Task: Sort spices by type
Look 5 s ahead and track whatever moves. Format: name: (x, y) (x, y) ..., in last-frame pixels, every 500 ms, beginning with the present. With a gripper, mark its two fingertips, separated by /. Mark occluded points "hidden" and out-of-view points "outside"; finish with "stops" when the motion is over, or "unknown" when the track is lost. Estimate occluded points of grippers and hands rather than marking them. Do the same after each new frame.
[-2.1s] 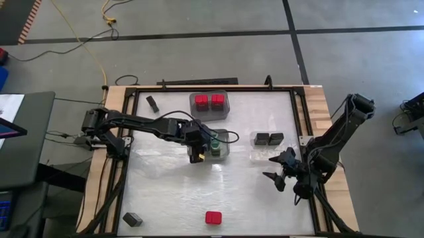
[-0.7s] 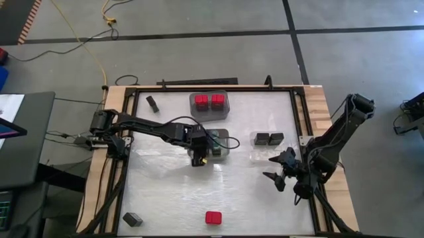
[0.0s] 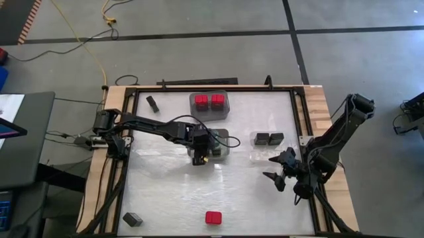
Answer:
robot's left gripper: (207, 144)/(207, 152) (207, 146)/(207, 154) (207, 145)/(207, 156) (206, 145)/(207, 156) (206, 143)/(206, 156) (206, 142)/(206, 156) (196, 139)/(198, 153) (169, 132)/(174, 144) (160, 128)/(167, 138) (161, 127)/(166, 140) (176, 148)/(177, 163)
robot's right gripper: (262, 173)/(268, 159) (262, 173)/(268, 159) (262, 173)/(268, 159) (262, 173)/(268, 159) (262, 173)/(268, 159) (262, 173)/(268, 159) (262, 173)/(268, 159) (262, 173)/(268, 159) (261, 175)/(266, 161) (256, 171)/(263, 158) (236, 184)/(239, 165)

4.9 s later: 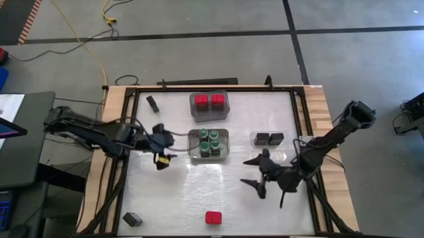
red-lidded spice tin: (213, 218) (213, 218) (213, 218) (213, 218) hidden hidden hidden hidden hidden hidden (226, 102)
robot's left gripper: (176, 142)/(178, 156) (169, 161)/(169, 176) (165, 161)/(163, 176) (165, 160)/(163, 175) (165, 160)/(163, 175) (165, 161)/(163, 175) (165, 161)/(163, 175) (164, 162)/(163, 176) (166, 155)/(167, 169) (169, 140)/(172, 153) (169, 133)/(174, 144)
robot's right gripper: (240, 180)/(243, 163) (214, 204)/(217, 183) (208, 228)/(210, 208) (211, 225)/(214, 207) (210, 228)/(212, 210) (211, 225)/(213, 211) (208, 222)/(212, 210) (206, 202)/(211, 190) (220, 158)/(227, 147) (241, 123)/(247, 114) (222, 106)/(224, 96)

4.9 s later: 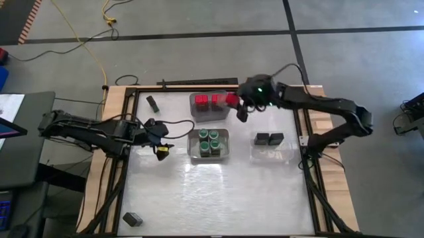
red-lidded spice tin: (229, 101) (215, 104) (218, 106) (217, 109) (217, 111) (218, 111) stops
robot's right gripper: (226, 107)/(229, 97) (215, 108)/(213, 98) (218, 109)/(217, 99) (217, 112)/(215, 102) (219, 114)/(217, 105) (218, 115)/(217, 106) (219, 115)/(218, 106) (220, 115)/(219, 106) (220, 116)/(218, 105) (219, 111)/(218, 100) (218, 106)/(221, 96)

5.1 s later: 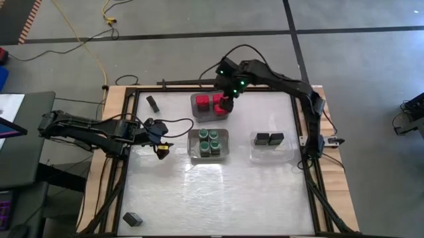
robot's left gripper: (168, 132)/(174, 144) (170, 145)/(172, 158) (163, 164)/(161, 180) (151, 184)/(148, 200) (136, 208)/(129, 226) (135, 212)/(125, 228) (135, 213)/(126, 228) (133, 215)/(128, 225) (148, 195)/(145, 201) (187, 183)/(185, 190) (217, 180)/(216, 186)
robot's right gripper: (219, 108)/(223, 98) (220, 135)/(226, 123) (226, 198)/(234, 185) (238, 222)/(246, 209) (241, 225)/(249, 212) (237, 221)/(246, 209) (235, 219)/(244, 207) (234, 218)/(244, 206) (233, 217)/(243, 206) (246, 216)/(256, 205) (251, 211)/(259, 198)

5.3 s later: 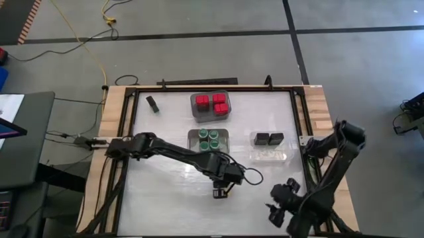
robot's left gripper: (223, 176)/(223, 182) (224, 176)/(225, 182) (224, 173)/(227, 181) (224, 173)/(227, 181) (225, 170)/(228, 180) (221, 159)/(221, 171) (205, 156)/(205, 168) (173, 149)/(173, 159) (166, 147)/(166, 156) stops
robot's right gripper: (266, 204)/(273, 192) (271, 200)/(276, 187) (272, 199)/(277, 186) (272, 199)/(277, 186) (273, 199)/(278, 186) (266, 193)/(272, 181) (247, 187)/(250, 174) (224, 168)/(225, 153) (223, 172)/(221, 158) (225, 185)/(222, 171) (227, 186)/(224, 173)

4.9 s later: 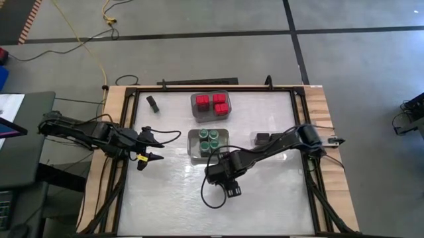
robot's right gripper: (227, 185)/(224, 172) (227, 184)/(225, 175) (229, 179)/(228, 172) (257, 155)/(257, 148) (277, 152)/(278, 146) (276, 151)/(276, 145) (275, 151)/(275, 145) (279, 151)/(278, 145) stops

